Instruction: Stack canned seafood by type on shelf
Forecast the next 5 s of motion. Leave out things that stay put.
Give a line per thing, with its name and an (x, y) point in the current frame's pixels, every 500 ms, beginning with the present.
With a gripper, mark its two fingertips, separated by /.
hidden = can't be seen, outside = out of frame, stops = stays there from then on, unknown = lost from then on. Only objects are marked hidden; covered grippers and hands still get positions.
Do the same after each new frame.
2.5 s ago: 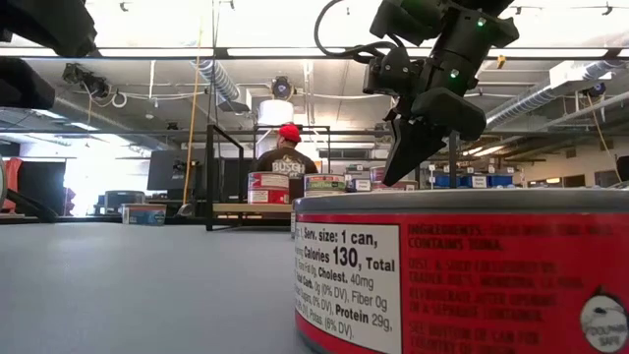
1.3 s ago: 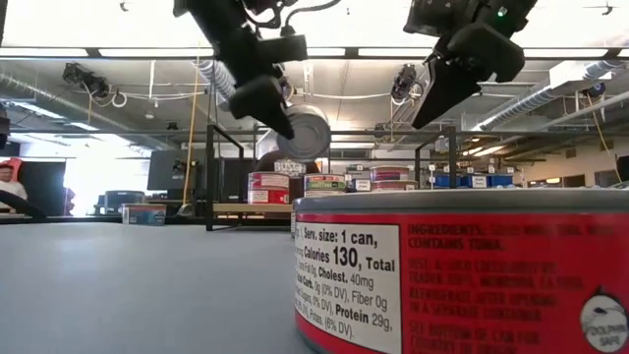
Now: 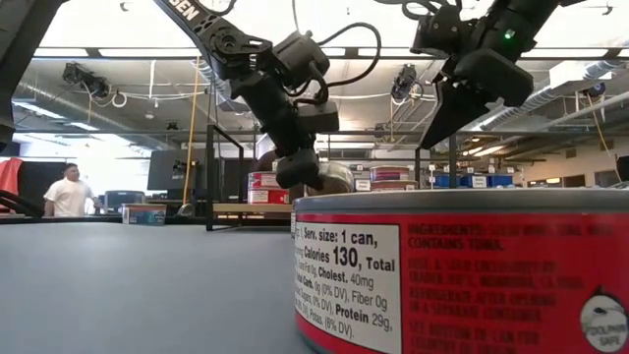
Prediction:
green-label silver can: (329, 184) (330, 186) (329, 193) stops
robot's left gripper: (320, 175)/(322, 189) (319, 175)/(322, 189) (326, 171)/(330, 185) (317, 174)/(321, 186) (312, 148)/(316, 151) (286, 113)/(288, 111) (285, 98)/(286, 96) (285, 100)/(286, 98) (286, 99)/(286, 95) (286, 100)/(286, 97) (283, 109)/(283, 105)
robot's right gripper: (425, 147)/(425, 147) (370, 127)/(370, 127) (366, 116)/(366, 116) (367, 127)/(367, 127) (364, 131)/(364, 131) (356, 168)/(356, 168) (355, 188)/(355, 188) (339, 184)/(339, 184) (394, 137)/(394, 138) (574, 141)/(572, 146) (595, 189)/(604, 185)

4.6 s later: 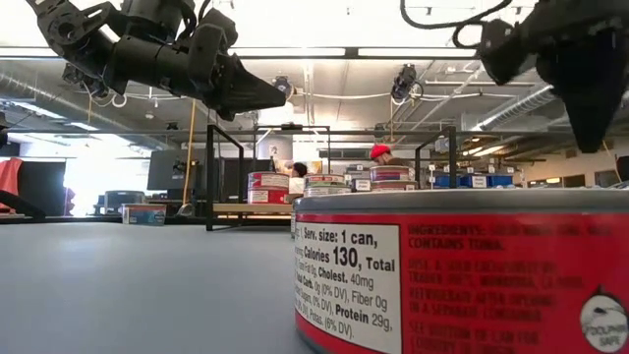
pink-label seafood can: hidden hidden hidden hidden (440, 201) (395, 196) (365, 194) (357, 195) stops
robot's left gripper: (286, 101)/(286, 97) (282, 113)/(282, 109) (280, 119)/(280, 115) (280, 118)/(280, 115) (280, 118)/(280, 115) (280, 119)/(279, 116) (280, 118)/(279, 115) (275, 87)/(266, 79) (313, 80)/(293, 60) (350, 118)/(326, 103) (367, 151)/(345, 145)
robot's right gripper: (589, 147)/(592, 150) (599, 197)/(608, 192) (621, 222)/(625, 217) (562, 200)/(562, 200) (438, 160)/(438, 160) (384, 158)/(384, 158) (381, 144)/(381, 144) (403, 134)/(406, 146) (463, 155)/(461, 156) (466, 137)/(466, 137) (468, 141)/(468, 141)

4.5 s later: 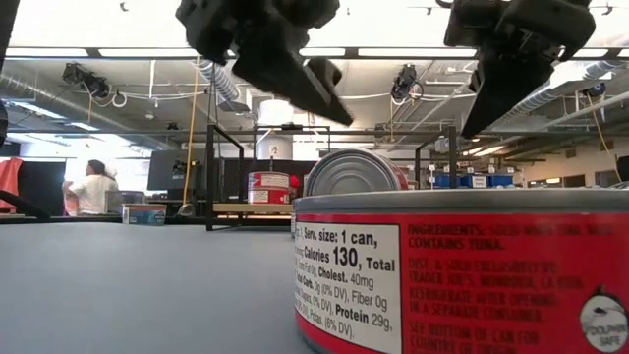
pink-label seafood can: (357, 195) (357, 195) (357, 195) (351, 190) (315, 168) (280, 145) (267, 151) (270, 177) (265, 187) (263, 194) (263, 195)
robot's left gripper: (350, 118)/(326, 103) (367, 151)/(345, 145) (363, 168)/(339, 165) (360, 168)/(346, 168) (325, 124)/(321, 131) (279, 113)/(280, 122) (265, 127)/(267, 139) (273, 153)/(274, 164) (267, 171)/(267, 185) (272, 170)/(271, 188) (284, 156)/(284, 159)
robot's right gripper: (466, 137)/(466, 137) (468, 141)/(468, 141) (464, 139)/(464, 139) (464, 139)/(464, 139) (464, 138)/(464, 138) (462, 137)/(462, 137) (460, 135)/(460, 135) (458, 134)/(458, 134) (457, 133)/(457, 133) (457, 133)/(457, 133) (453, 128)/(452, 129)

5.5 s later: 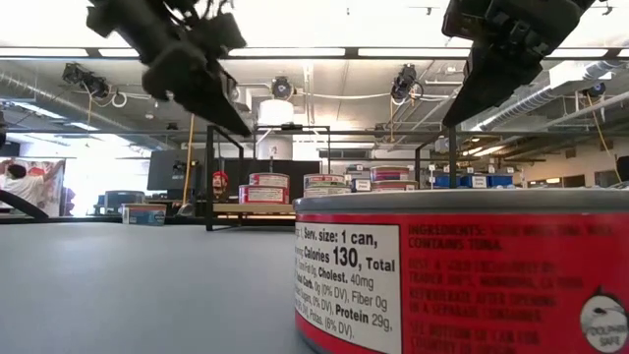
blue Wild Planet can: (143, 214) (143, 214) (143, 214) (143, 214) (143, 214) (143, 214) (143, 214) (141, 214) (128, 214) (113, 215) (93, 215)
robot's left gripper: (251, 139)/(251, 139) (174, 113)/(174, 113) (148, 142)/(148, 142) (142, 173)/(142, 173) (147, 190)/(148, 190) (148, 201)/(148, 201) (150, 205)/(150, 205) (146, 209)/(146, 209) (133, 209)/(133, 209) (115, 209)/(116, 209) (88, 209)/(88, 209)

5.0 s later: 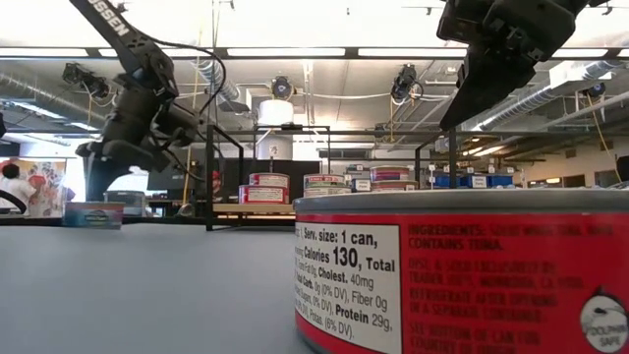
blue Wild Planet can: (93, 215) (81, 215) stops
robot's left gripper: (88, 209)/(88, 209) (76, 201)/(77, 201) (78, 198)/(78, 198) (66, 196)/(66, 196) (58, 186)/(58, 187) (90, 197)/(90, 198) (104, 177)/(105, 177) (102, 161)/(102, 161) (69, 186)/(69, 186) (86, 192)/(85, 192) (79, 205)/(78, 205)

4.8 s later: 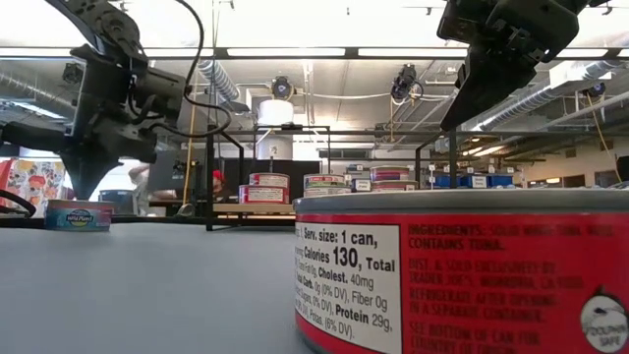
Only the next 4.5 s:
blue Wild Planet can: (79, 215) (79, 216) (78, 216) (86, 217) (92, 218) (104, 218) (149, 220) (228, 223) (274, 225) (281, 225)
robot's left gripper: (81, 202)/(81, 202) (77, 206)/(76, 206) (74, 205)/(73, 205) (80, 207)/(79, 207) (100, 175)/(99, 175) (53, 204)/(52, 204) (100, 236)/(99, 236) (203, 212)/(203, 212) (248, 194)/(247, 193) (253, 179)/(253, 179)
robot's right gripper: (445, 128)/(445, 128) (445, 128)/(445, 128) (447, 128)/(446, 128) (449, 128)/(448, 129) (452, 130)/(451, 130) (453, 131)/(452, 131) (454, 131)/(454, 131) (453, 129)/(453, 129) (401, 108)/(400, 109) (324, 159)/(327, 167)

